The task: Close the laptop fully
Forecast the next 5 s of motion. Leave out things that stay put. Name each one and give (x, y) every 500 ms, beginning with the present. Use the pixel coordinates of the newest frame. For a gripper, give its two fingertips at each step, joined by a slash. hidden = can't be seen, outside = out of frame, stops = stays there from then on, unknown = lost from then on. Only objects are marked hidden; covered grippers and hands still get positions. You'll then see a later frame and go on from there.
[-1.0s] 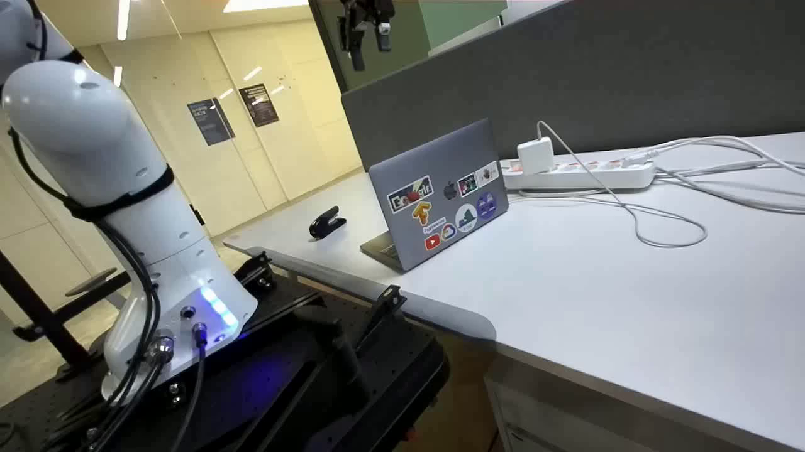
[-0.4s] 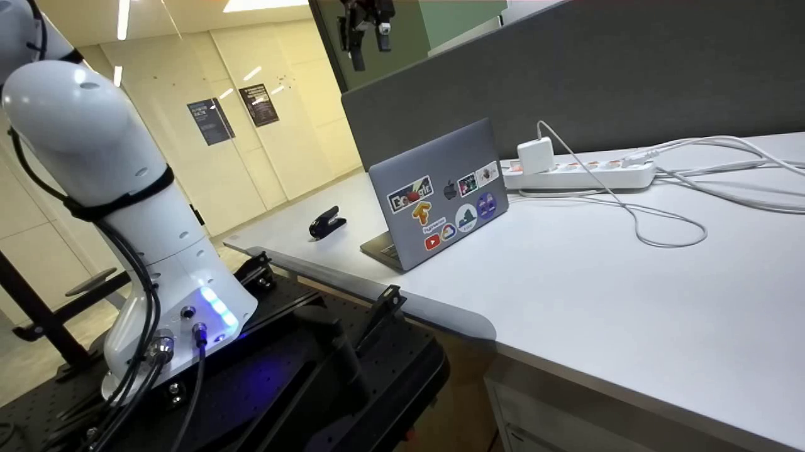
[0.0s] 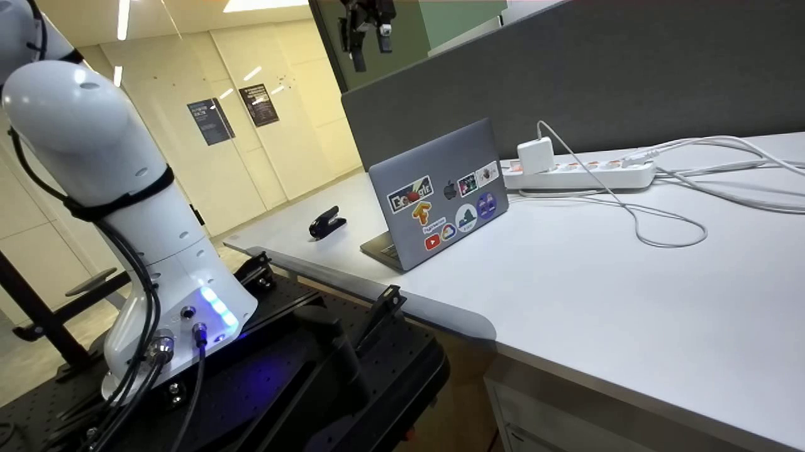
grey laptop with stickers: (436, 198) (436, 198) (436, 198) (436, 198) (436, 198) (435, 199) (431, 201) (427, 206) (427, 213) (426, 220) (428, 226)
black two-finger gripper: (361, 72)/(386, 53) (378, 92)/(407, 85) (391, 108)/(423, 105) (404, 122)/(437, 123) (415, 132)/(447, 136) (413, 138)/(445, 143) (402, 145)/(433, 150) (389, 158)/(421, 163) (384, 177)/(415, 182) (378, 192)/(411, 196) (376, 207)/(409, 209)

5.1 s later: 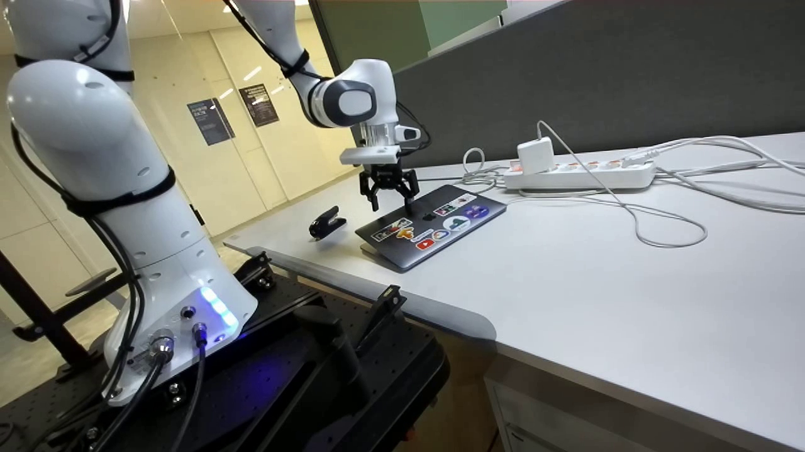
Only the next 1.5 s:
black two-finger gripper: (376, 211)/(409, 212) (381, 202)/(413, 203) (386, 193)/(417, 194) (391, 185)/(421, 186)

